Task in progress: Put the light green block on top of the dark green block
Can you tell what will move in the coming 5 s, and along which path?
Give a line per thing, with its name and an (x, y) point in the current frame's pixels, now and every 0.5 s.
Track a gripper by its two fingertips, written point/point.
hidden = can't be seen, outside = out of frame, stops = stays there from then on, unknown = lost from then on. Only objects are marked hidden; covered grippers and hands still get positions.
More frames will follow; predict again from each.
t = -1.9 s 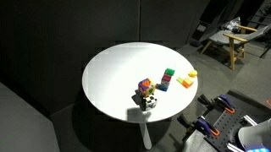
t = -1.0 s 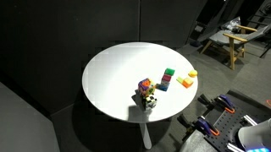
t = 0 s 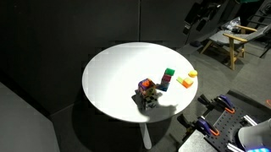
gripper: (198, 31)/(186, 35) (204, 33)/(191, 35) (211, 34)/(196, 36) (211, 34)/(196, 37) (212, 38)/(197, 40) (209, 42)/(195, 43) (203, 47)/(190, 49) (198, 52)/(187, 54) (193, 55)/(182, 57) (190, 57)/(179, 59) (190, 58)/(179, 60)

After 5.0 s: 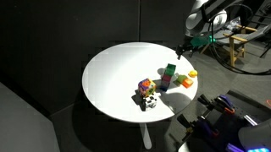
light green block: (182, 79) (182, 79) (182, 79) (182, 79) (182, 79) (182, 79) (182, 79) (182, 79) (183, 76) (185, 70) (186, 65)
gripper: (190, 58)/(179, 60) (191, 60)/(180, 62) (190, 65)/(180, 68) (189, 70)/(180, 73) (188, 72)/(180, 75) (188, 73)/(179, 77) (187, 74)/(179, 78) (185, 76)/(180, 78) (186, 73)/(181, 75) (188, 68)/(183, 70) (189, 62)/(184, 64)

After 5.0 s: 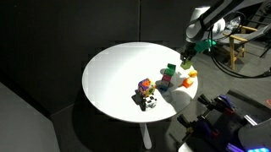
light green block: (186, 65) (188, 61) (189, 60) (189, 59) (189, 58) (186, 56) (181, 55) (179, 56) (177, 57) (175, 58) (174, 59)
gripper: (189, 62)/(184, 64) (190, 57)/(186, 60) (191, 55)/(187, 59) (191, 55)/(187, 59) (191, 55)/(187, 59) (187, 52)/(183, 56) (183, 51)/(179, 55) (178, 51)/(176, 56) (177, 53)/(175, 58) (175, 54)/(174, 59) (174, 55)/(173, 60)

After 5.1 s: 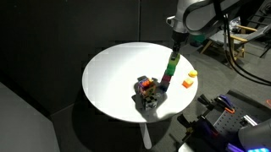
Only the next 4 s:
gripper: (174, 55)/(173, 60) (174, 56)/(173, 61) (174, 57)/(173, 63) (174, 58)/(173, 64) (175, 57)/(173, 64) (175, 55)/(173, 63) (179, 51)/(174, 59) (187, 49)/(180, 56) (195, 50)/(187, 56)

